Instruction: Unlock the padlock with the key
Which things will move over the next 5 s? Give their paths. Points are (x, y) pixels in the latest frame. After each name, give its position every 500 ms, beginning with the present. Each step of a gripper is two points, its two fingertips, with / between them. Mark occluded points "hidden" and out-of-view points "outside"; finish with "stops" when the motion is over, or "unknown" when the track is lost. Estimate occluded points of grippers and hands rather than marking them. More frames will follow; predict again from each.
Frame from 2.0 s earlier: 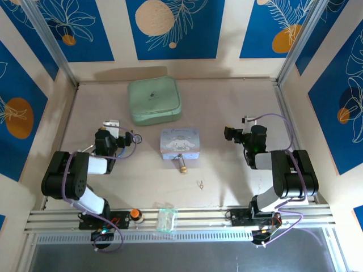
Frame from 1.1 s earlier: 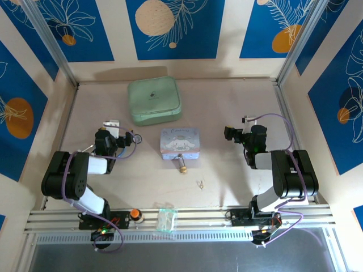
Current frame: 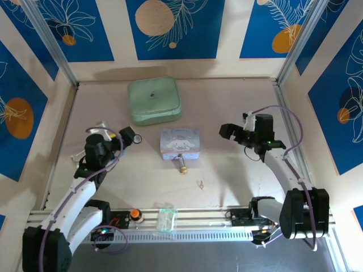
small metal key with ring: (201, 185) (201, 185) hidden hidden hidden (204, 180) (198, 176) (194, 173) (193, 172) (188, 170) (184, 156)
robot's left gripper: (115, 135)/(130, 128) (155, 156)/(172, 157) (169, 164)/(187, 167) (168, 164)/(186, 166) (166, 161)/(184, 162) (169, 163)/(186, 162) (181, 166)/(191, 165) (187, 167)/(193, 166) (190, 166)/(192, 165) (190, 165)/(190, 165) (181, 155)/(181, 155)
robot's right gripper: (221, 130)/(236, 134) (205, 171)/(218, 172) (200, 187)/(210, 186) (202, 186)/(208, 185) (205, 186)/(207, 186) (207, 183)/(207, 183) (202, 180)/(202, 180) (196, 175)/(196, 175) (194, 174)/(194, 174) (191, 173)/(196, 173) (187, 154)/(194, 157)

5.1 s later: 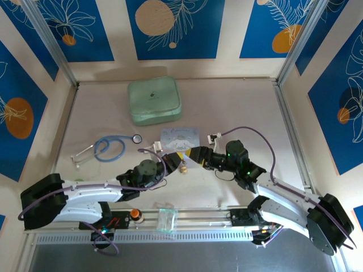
small metal key with ring: (184, 154) (179, 154) (177, 152) (177, 153) (178, 154) (178, 155) (184, 157) (198, 160) (199, 164) (200, 167) (201, 170)
robot's left gripper: (181, 154)/(181, 154) (177, 148)/(177, 148) (175, 147)/(175, 147) (174, 147)/(174, 147) (175, 147)/(175, 147) (175, 147)/(175, 147) (168, 153)/(175, 146) (169, 161)/(181, 161) (177, 166)/(189, 166) (178, 166)/(188, 166) (183, 166)/(187, 166)
robot's right gripper: (186, 153)/(192, 156) (181, 153)/(183, 156) (178, 152)/(179, 155) (180, 153)/(181, 154) (180, 153)/(181, 154) (180, 154)/(180, 154) (186, 156)/(186, 156) (202, 163)/(202, 163) (204, 169)/(204, 169) stops

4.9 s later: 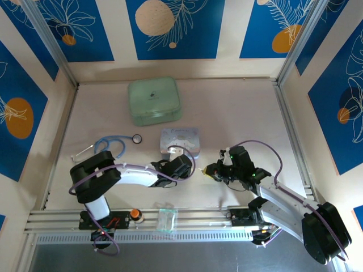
small metal key with ring: (201, 170) (200, 171) (199, 172) (198, 171) (196, 171) (196, 171) (195, 170) stops
robot's left gripper: (181, 167)/(187, 167) (186, 166)/(188, 166) (188, 165)/(189, 165) stops
robot's right gripper: (205, 172)/(205, 172) (204, 172)/(204, 172) (203, 173)/(203, 173) (201, 172)/(201, 172) (200, 172)/(200, 172) (199, 172)/(199, 172) (199, 172)/(199, 172) (198, 170)/(198, 170) (196, 169)/(196, 169) stops

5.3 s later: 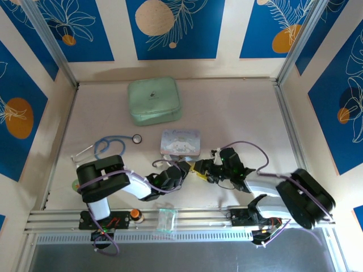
small metal key with ring: (192, 170) (193, 172) (192, 174) (190, 175) (188, 175) (187, 174) (188, 173) (189, 173) (188, 177) (185, 180) hidden
brass padlock: (188, 166) (188, 167) (187, 168) (186, 169) (184, 169) (183, 168) (184, 167) (185, 168) (184, 171) (183, 173) hidden
robot's left gripper: (188, 166)/(189, 165) (189, 167)/(190, 165) (187, 169)/(188, 168) (187, 169)/(188, 168) (187, 170)/(188, 168) (185, 168)/(185, 167) (187, 168)/(188, 167) (187, 168)/(188, 167) (186, 172)/(186, 171) (183, 174)/(184, 173) (176, 175)/(179, 174)
robot's right gripper: (193, 168)/(198, 173) (197, 171)/(211, 168) (194, 179)/(207, 170) (191, 182)/(198, 174) (189, 177)/(193, 173) (188, 174)/(188, 174) (190, 175)/(190, 175) (189, 174)/(190, 174) (193, 165)/(195, 165) (192, 168)/(195, 166) (196, 165)/(200, 164)

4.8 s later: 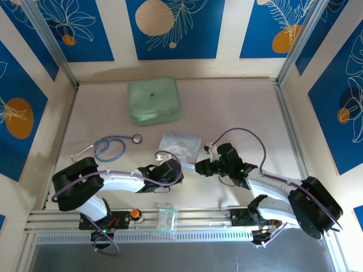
robot's left gripper: (178, 175)/(180, 174) (175, 174)/(178, 174) (170, 171)/(174, 171) (166, 171)/(170, 171) (167, 171)/(171, 172) (167, 171)/(171, 172) (166, 171)/(171, 172) (169, 173)/(172, 174) (171, 176)/(177, 178) (176, 180)/(183, 182) (165, 173)/(186, 179)
robot's right gripper: (195, 165)/(199, 164) (194, 165)/(199, 163) (191, 167)/(195, 164) (192, 166)/(197, 164) (194, 167)/(199, 165) (196, 171)/(208, 169) (198, 172)/(211, 171) (198, 171)/(212, 171) stops

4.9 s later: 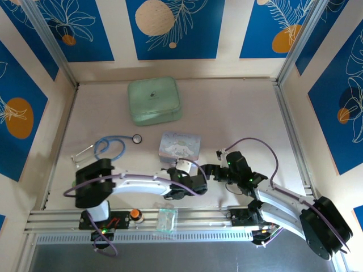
light blue cartoon tin box: (180, 148) (180, 148) (180, 148) (180, 148) (180, 148) (179, 148) (180, 148) (182, 148) (186, 148) stops
robot's left gripper: (167, 174)/(186, 180) (159, 168)/(178, 167) (153, 173)/(170, 169) (152, 173)/(168, 167) (151, 174)/(167, 168) (151, 175)/(167, 169) (151, 171)/(167, 165) (150, 165)/(167, 159) (156, 149)/(173, 146) (167, 144)/(180, 143) (166, 146)/(178, 144)
robot's right gripper: (199, 170)/(213, 170) (195, 175)/(209, 174) (177, 178)/(194, 174) (176, 177)/(188, 174) (179, 177)/(187, 175) (177, 175)/(182, 174) (177, 174)/(180, 174) (183, 174)/(184, 174) (188, 172)/(189, 173) (189, 172)/(190, 172) (187, 170)/(187, 170)

